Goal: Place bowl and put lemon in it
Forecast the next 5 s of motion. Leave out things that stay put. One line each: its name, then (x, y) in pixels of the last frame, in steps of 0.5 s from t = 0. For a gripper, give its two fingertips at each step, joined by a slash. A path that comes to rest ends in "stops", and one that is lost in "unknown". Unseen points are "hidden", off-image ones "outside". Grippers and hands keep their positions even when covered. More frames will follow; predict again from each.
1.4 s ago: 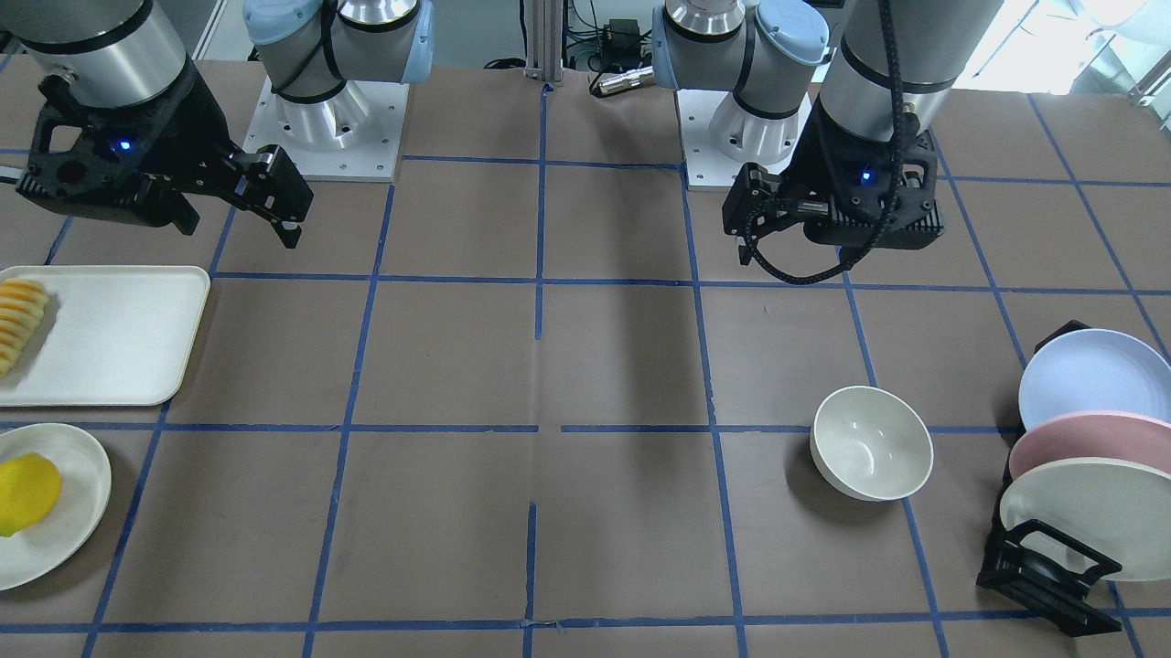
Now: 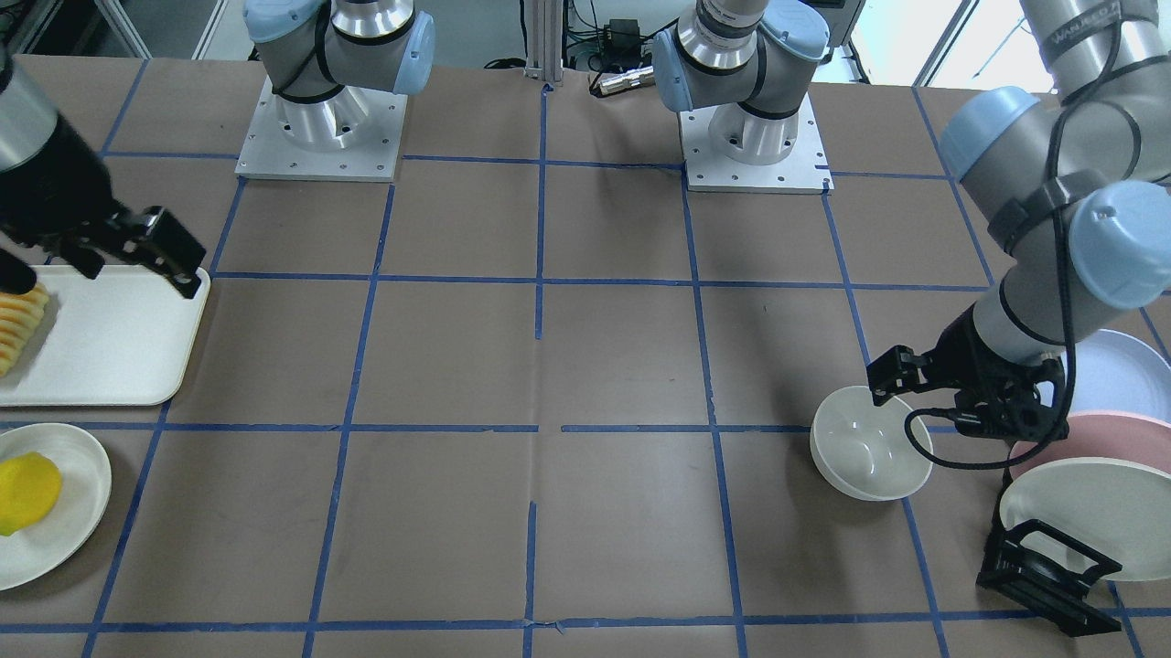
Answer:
white bowl: (871, 442) (871, 442) (864, 441) (845, 439) (825, 436) (742, 431) (610, 425) (547, 419) (537, 418) stops
yellow lemon: (24, 493) (24, 493) (24, 493) (24, 493) (24, 493) (19, 486) (11, 473) (13, 439) (85, 406) (217, 390) (323, 391)
robot's left gripper: (952, 402)/(877, 396) (949, 437)/(883, 431) (929, 454)/(878, 449) (909, 455)/(908, 455) (893, 457)/(893, 457) (796, 448)/(796, 448) (644, 443)/(644, 443) (597, 431)/(597, 431) (586, 430)/(584, 430) (644, 436)/(595, 430) (761, 365)/(681, 359)
robot's right gripper: (194, 289)/(104, 271) (81, 362)/outside (29, 433)/outside (16, 480)/outside (40, 499)/outside (51, 500)/outside (38, 488)/outside (19, 443)/outside (111, 403)/(57, 388) (252, 382)/(198, 369) (388, 371)/(334, 360)

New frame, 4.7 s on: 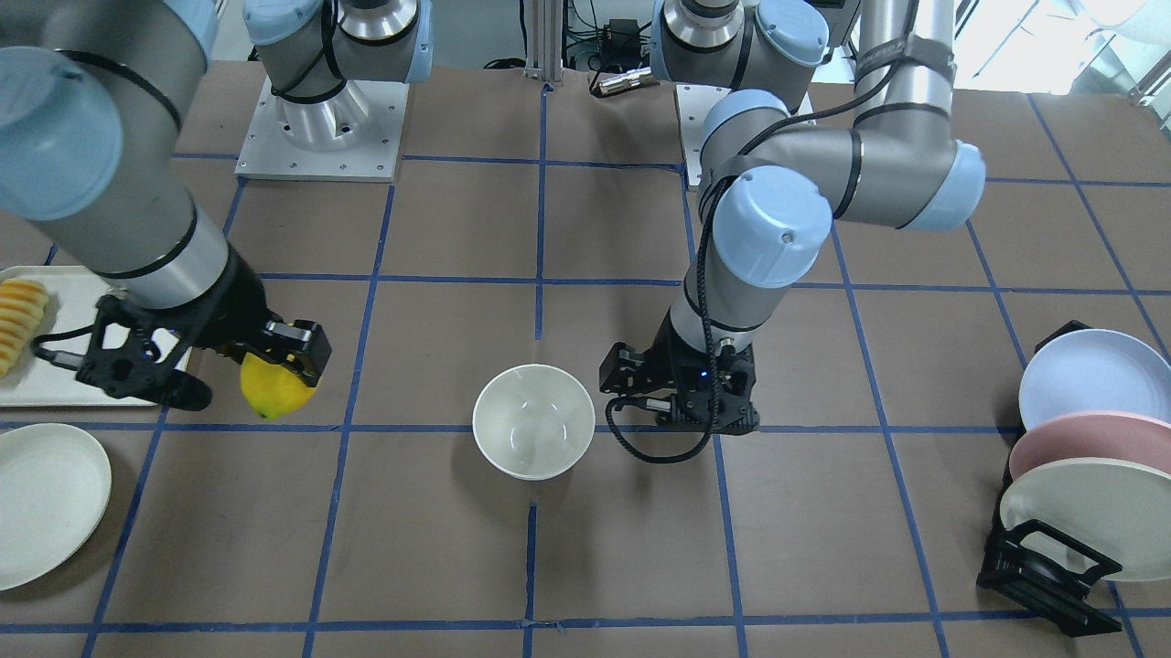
yellow lemon: (276, 382) (360, 398) (444, 414) (528, 430) stops
robot's left gripper: (692, 413)/(623, 407) (794, 319)/(711, 306) (831, 262)/(744, 246) (826, 263)/(739, 246) (830, 254)/(742, 240) (836, 246)/(746, 237) (843, 239)/(751, 229) (851, 234)/(759, 226) (851, 221)/(758, 212) stops
robot's right gripper: (315, 375)/(261, 362) (451, 377)/(397, 370) (534, 415)/(485, 411) (552, 423)/(506, 419) (557, 419)/(512, 416) (555, 421)/(511, 417) (561, 421)/(500, 415) (514, 388)/(437, 380) (342, 307)/(256, 295) (319, 227)/(234, 215) (322, 215)/(237, 204)

